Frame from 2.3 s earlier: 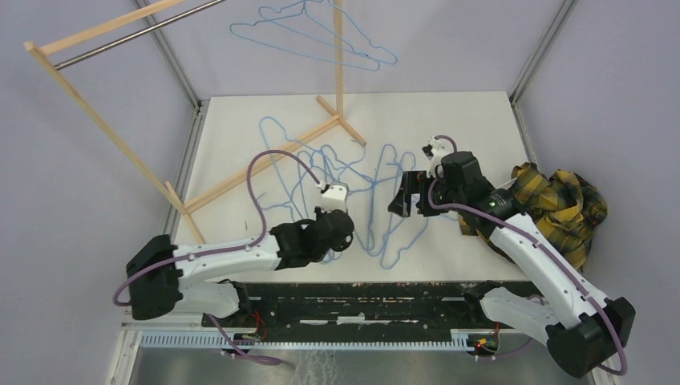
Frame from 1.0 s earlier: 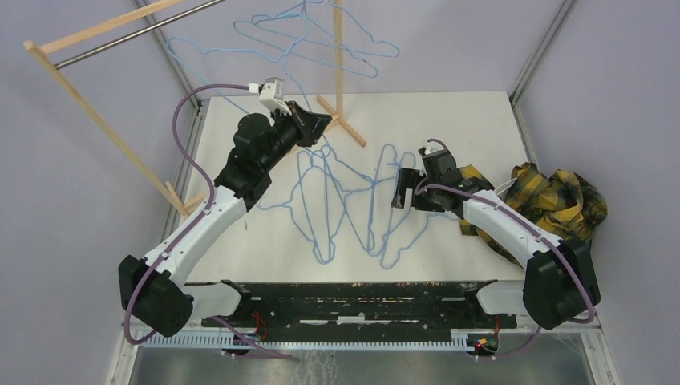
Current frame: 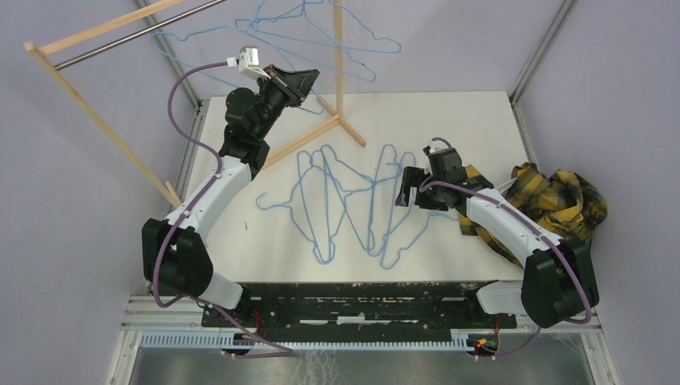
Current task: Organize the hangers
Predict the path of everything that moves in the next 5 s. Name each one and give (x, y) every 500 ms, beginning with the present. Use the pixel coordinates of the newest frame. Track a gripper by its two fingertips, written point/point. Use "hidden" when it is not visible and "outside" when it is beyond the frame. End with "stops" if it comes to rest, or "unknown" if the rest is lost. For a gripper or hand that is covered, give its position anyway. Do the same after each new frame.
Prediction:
blue wire hanger: (243, 57) (256, 54) (274, 43) (299, 39) (297, 49) (295, 45) (296, 47) (299, 48) (300, 46) (298, 45) (294, 44)
blue wire hanger: (409, 212) (409, 212) (409, 212) (409, 212) (409, 212) (409, 212) (409, 212) (408, 212) (404, 210) (403, 202) (394, 196)
robot's left gripper: (316, 71)/(316, 70) (327, 68)/(327, 68) (338, 67)/(339, 67) (324, 75)/(341, 67) (296, 95)/(318, 90) (285, 156)/(309, 152) (285, 176)/(308, 172) (289, 183)/(312, 180) (306, 195)/(329, 195) (337, 209)/(360, 216) (373, 218)/(397, 230)
robot's right gripper: (397, 202)/(423, 205) (397, 202)/(423, 205) (398, 204)/(424, 207) (399, 208)/(424, 211) (400, 210)/(425, 213) (403, 209)/(422, 212) (407, 202)/(427, 206) (418, 220)/(434, 224) (422, 213)/(422, 213) (427, 206)/(427, 206) (417, 202)/(417, 202)

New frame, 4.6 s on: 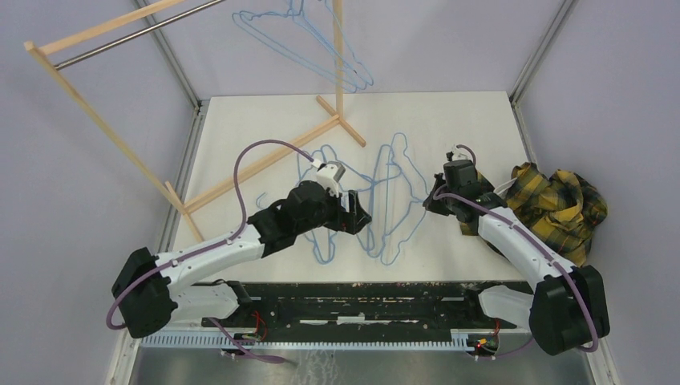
blue wire hanger: (404, 199) (391, 195) (379, 194) (376, 190) (311, 182) (248, 132) (232, 94) (244, 65) (254, 57) (265, 49) (269, 46)
robot's left gripper: (346, 210)/(370, 217) (375, 221)/(399, 233) (384, 226)/(408, 239) (391, 236)/(391, 236) (351, 223)/(351, 223) (315, 153)/(315, 153) (325, 95)/(325, 95) (317, 68)/(317, 68) (316, 58)/(316, 58) (332, 60)/(332, 60) (331, 75)/(340, 68)
robot's right gripper: (426, 203)/(426, 203) (414, 199)/(414, 199) (396, 196)/(396, 196) (396, 195)/(396, 195) (403, 202)/(428, 201) (404, 209)/(431, 209) (405, 202)/(434, 200) stops

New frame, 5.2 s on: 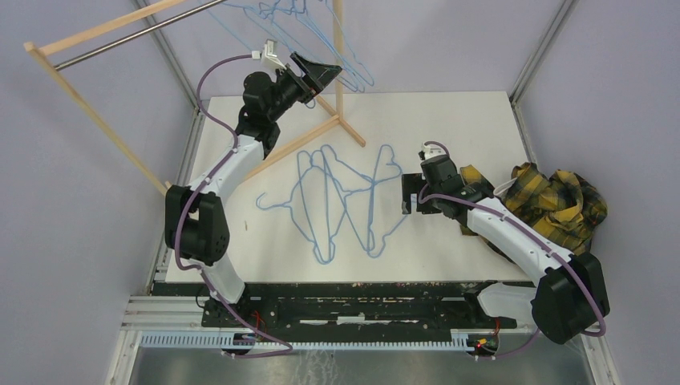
blue wire hanger: (323, 38) (316, 43) (301, 44) (308, 45) (304, 45) (308, 45) (309, 45) (318, 44) stops
blue wire hanger: (309, 41) (305, 46) (294, 46) (297, 47) (298, 46) (301, 46) stops
blue wire hanger: (268, 46) (294, 50) (284, 51) (283, 53) (286, 50) (291, 50) (293, 49) (291, 52) (293, 50) (291, 52) (289, 44)
blue wire hanger: (389, 201) (389, 201) (389, 201) (389, 201) (389, 201) (388, 200) (386, 199) (381, 197) (380, 198) (376, 195) (329, 183)
robot's left gripper: (328, 79)/(340, 68) (307, 68)/(323, 58) (282, 70)/(301, 58) (249, 82)/(272, 70) (248, 154)/(272, 144) (275, 184)/(300, 178) (312, 205)/(337, 209) (354, 209)/(380, 219) (372, 219)/(397, 230) (389, 231)/(391, 233) (348, 224)/(350, 225)
robot's right gripper: (404, 205)/(432, 203) (403, 207)/(431, 205) (404, 208)/(432, 206) (404, 214)/(431, 212) (410, 203)/(418, 203) (403, 201)/(408, 202) (407, 203)/(407, 203) (402, 197)/(402, 197) (402, 197)/(402, 197) (399, 193)/(399, 193) (401, 199)/(418, 198)

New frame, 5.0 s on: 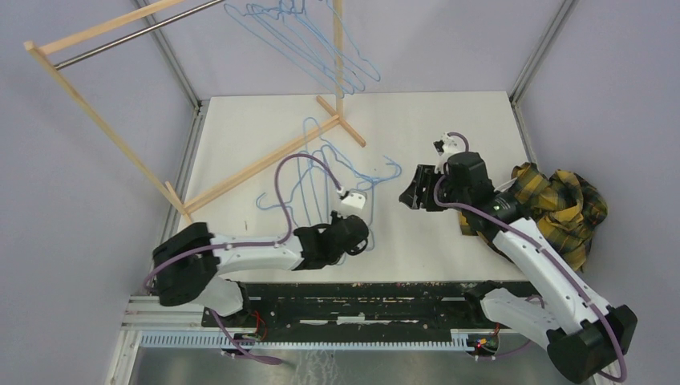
blue wire hanger: (318, 41) (317, 41) (316, 40) (316, 37) (319, 37) (322, 34) (321, 38) (317, 43) (308, 44) stops
blue wire hanger: (335, 185) (243, 157) (245, 81) (241, 56) (242, 52) (258, 50) (268, 49) (286, 53) (267, 51) (275, 57) (278, 56)
robot's left gripper: (353, 227)/(355, 228) (295, 181)/(297, 180) (304, 96)/(306, 95) (298, 78)/(299, 78) (295, 75)/(297, 74) (307, 73)/(309, 72) (297, 84)/(319, 74) (269, 88)/(296, 79) (260, 145)/(286, 137) (264, 187)/(288, 180) (264, 188)/(288, 181)
robot's right gripper: (399, 197)/(416, 197) (411, 211)/(433, 208) (407, 203)/(431, 201) (404, 200)/(430, 198) (403, 200)/(429, 198) (402, 199)/(427, 197) (402, 199)/(428, 197) (400, 203)/(425, 201) (384, 208)/(400, 207) (343, 206)/(357, 202) (340, 204)/(353, 201)

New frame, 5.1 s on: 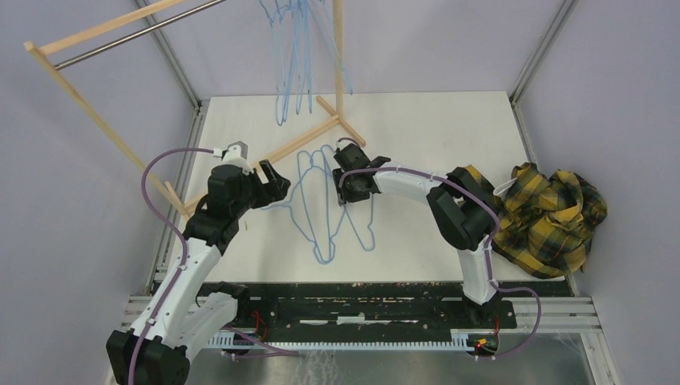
blue wire hanger: (305, 46) (306, 45) (307, 45) (309, 44) (313, 44) stops
blue wire hanger: (357, 195) (357, 194) (356, 193) (354, 193) (347, 198) (345, 197) (347, 200) (347, 202) (347, 202) (355, 203) (376, 185)
blue wire hanger: (309, 205) (312, 206) (314, 207) (316, 208) (316, 211) (316, 212) (316, 215) (316, 216) (316, 216) (323, 218) (333, 222)
blue wire hanger: (324, 204) (332, 200) (340, 196) (345, 195) (342, 203) (340, 204) (338, 205) (337, 206) (337, 206) (341, 210) (354, 213)
robot's left gripper: (265, 188)/(288, 182) (269, 193)/(290, 188) (286, 202)/(303, 200) (323, 213)/(341, 215) (338, 217)/(355, 220) (348, 216)/(358, 218) (354, 218)/(354, 218) (350, 220)/(350, 220) stops
robot's right gripper: (340, 202)/(353, 199) (347, 196)/(347, 196) (355, 192)/(355, 192) (352, 187)/(352, 187) (349, 191)/(349, 191) (348, 189)/(348, 189) (347, 189)/(347, 189) (354, 196)/(363, 194) (363, 205)/(371, 204) (367, 203)/(367, 203) (391, 179)/(391, 179)

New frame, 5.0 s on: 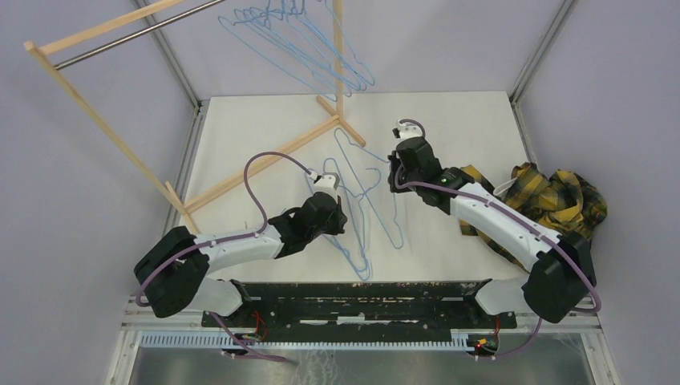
blue wire hanger: (376, 185) (403, 177) (417, 163) (390, 171) (382, 185) (373, 184) (359, 179) (349, 180) (315, 178) (242, 163) (226, 136)
blue wire hanger: (333, 222) (339, 221) (353, 214) (361, 211) (357, 214) stops
blue wire hanger: (354, 213) (363, 208) (378, 203) (382, 200) stops
robot's left gripper: (346, 218)/(346, 218) (350, 213)/(350, 213) (346, 213)/(346, 213) (346, 213)/(346, 213) (346, 213)/(346, 213) (360, 207)/(365, 208) (379, 217)/(385, 218) (382, 214)/(392, 216) (361, 214)/(361, 214) (301, 186)/(301, 186) (304, 139)/(304, 139)
robot's right gripper: (391, 179)/(391, 179) (415, 173)/(415, 173) (437, 163)/(437, 163) (405, 160)/(405, 160) (398, 183)/(398, 183) (394, 182)/(394, 182) (377, 173)/(377, 173) (369, 178)/(369, 178) (371, 181)/(395, 175) (389, 194)/(420, 186) (386, 190)/(417, 181)

